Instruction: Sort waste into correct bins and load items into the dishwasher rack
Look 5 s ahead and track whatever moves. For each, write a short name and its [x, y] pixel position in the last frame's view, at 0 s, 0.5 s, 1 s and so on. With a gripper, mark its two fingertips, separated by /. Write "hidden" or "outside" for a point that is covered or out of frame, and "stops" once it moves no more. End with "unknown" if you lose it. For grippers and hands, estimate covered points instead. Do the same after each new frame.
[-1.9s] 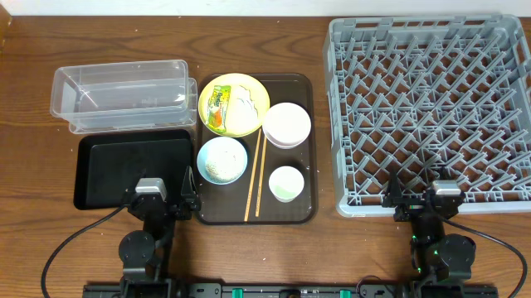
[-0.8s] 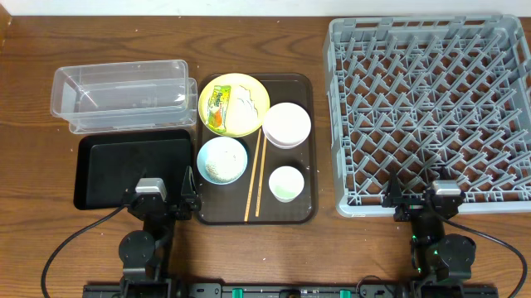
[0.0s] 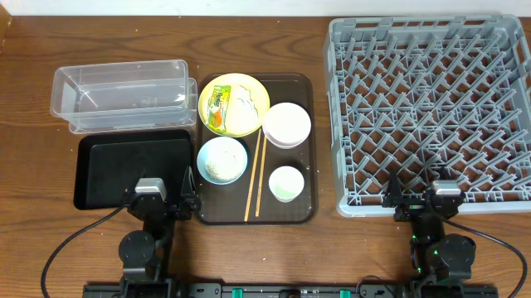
light blue bowl: [222, 161] [222, 161] [222, 161] [222, 161] [222, 161] [222, 158] [209, 154] [176, 157] [161, 156] [155, 151] [154, 151]
rice: [222, 165] [222, 165] [222, 165] [222, 165] [222, 165] [222, 162] [208, 160] [174, 165] [153, 172] [155, 177] [155, 177]
robot's left gripper: [149, 170]/[190, 169] [153, 178]/[193, 177] [148, 161]/[190, 157] [165, 137]/[203, 132] [223, 140]/[252, 140] [247, 159]/[252, 159] [244, 154]/[245, 154] [195, 148]/[195, 148] [163, 140]/[163, 139] [146, 136]/[145, 135] [145, 135]/[144, 135]
robot's right gripper: [392, 169]/[439, 168] [394, 164]/[440, 165] [392, 147]/[438, 148] [388, 145]/[433, 145] stops

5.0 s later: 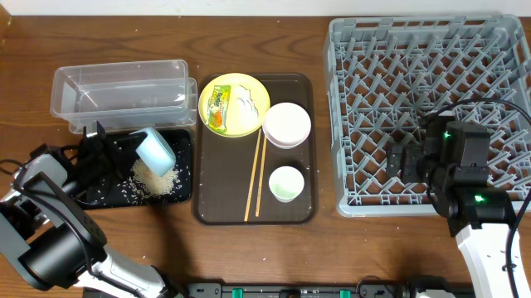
light blue bowl: [154, 151] [153, 150] [154, 148] [187, 155] [217, 169] [224, 174] stops
white cup: [286, 184] [286, 184] [286, 184] [286, 184] [286, 184] [286, 184] [284, 177] [270, 145] [257, 113] [276, 121] [288, 127]
robot's left gripper: [145, 135]/[144, 135] [145, 138]/[145, 137] [144, 135]/[144, 134] [201, 142]/[201, 142] [242, 175]/[247, 176] [233, 157]/[257, 164] [253, 163]/[277, 173] [270, 179]/[271, 179] [249, 112]/[249, 112] [280, 130]/[280, 130] [283, 132]/[283, 132]
robot's right gripper: [388, 147]/[432, 148] [388, 149]/[433, 150] [388, 149]/[433, 150] [390, 149]/[435, 150] [390, 149]/[435, 150] [390, 150]/[435, 151] [390, 150]/[435, 151] [390, 149]/[435, 150] [361, 129]/[398, 123] [299, 143]/[311, 121] [291, 141]/[295, 121]

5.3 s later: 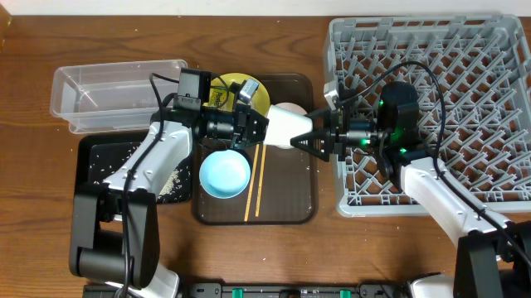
white cup: [288, 127] [301, 104] [324, 69] [382, 93] [446, 141] [438, 151] [432, 160] hidden [435, 157] [435, 157] hidden
pale pink bowl: [286, 125] [286, 125] [286, 125] [286, 125] [286, 125] [286, 125] [286, 125] [286, 125] [286, 125] [293, 100] [315, 54]
robot's left gripper: [283, 132]/[283, 132] [245, 140]/[255, 131] [187, 130]/[203, 122] [176, 134]/[194, 126] [175, 135]/[194, 127] [176, 137]/[194, 129] [166, 148]/[188, 139] [154, 156]/[177, 145] stops
robot's right gripper: [291, 140]/[294, 124] [304, 124]/[310, 111] [326, 77]/[340, 71] [385, 101]/[409, 102] [439, 136]/[465, 143] [419, 151]/[456, 161] [403, 113]/[443, 124] [305, 100]/[335, 92] [297, 121]/[311, 118] [307, 121]/[307, 121] [345, 37]/[345, 37]

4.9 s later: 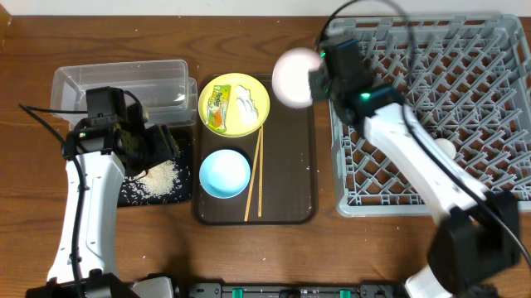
light blue bowl: [225, 174] [225, 174] [225, 174] [225, 174] [225, 174] [225, 174] [225, 174] [226, 175] [253, 141] [326, 55] [411, 18]
pale pink bowl: [300, 78] [356, 31] [391, 27] [379, 39] [361, 50] hidden [353, 72] [353, 72] [353, 72] hidden [353, 72]
robot's left gripper: [153, 157]/[177, 145] [153, 157]/[177, 145] [153, 157]/[177, 145] [153, 157]/[177, 145] [153, 157]/[177, 145] [151, 160]/[178, 147] [122, 182]/[152, 160] stops
robot's right gripper: [327, 65]/[327, 65] [402, 8]/[402, 8] [402, 28]/[402, 28] [384, 41]/[384, 41] [375, 64]/[375, 64] [332, 68]/[351, 63] [257, 138]/[274, 129] [242, 170]/[250, 165] [261, 144]/[261, 144] [380, 24]/[380, 24] outside

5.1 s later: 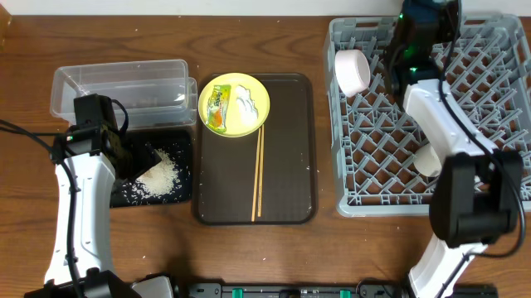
light blue bowl: [433, 8] [430, 31] [409, 47] hidden [393, 64] stops
robot's left gripper: [121, 182]/[151, 160] [121, 182]/[151, 160] [121, 181]/[151, 159] [121, 181]/[151, 159] [121, 179]/[152, 157] [141, 151]/[174, 136] [194, 100]/[227, 97] [236, 111]/[262, 109] [244, 107]/[247, 107] [152, 76]/[156, 74] [140, 86]/[161, 75]
robot's right gripper: [459, 5]/[459, 5] [446, 28]/[446, 28] [412, 61]/[412, 61] [375, 57]/[394, 55] [287, 77]/[305, 70] [268, 83]/[292, 73] [358, 68]/[400, 63] [396, 85]/[442, 84] stops

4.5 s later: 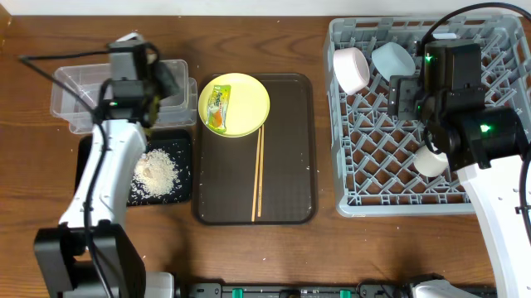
green and yellow snack wrapper: [218, 108] [218, 108] [218, 108] hidden hidden hidden hidden hidden hidden [166, 98] hidden
robot's left gripper: [152, 76]/[156, 74] [140, 86]/[161, 75] [209, 89]/[232, 91] [206, 109]/[230, 112] [220, 116]/[222, 117] [186, 82]/[188, 82] [131, 85]/[153, 78] [193, 95]/[216, 93] [158, 71]/[167, 70] [141, 90]/[151, 87] [138, 71]/[158, 66]

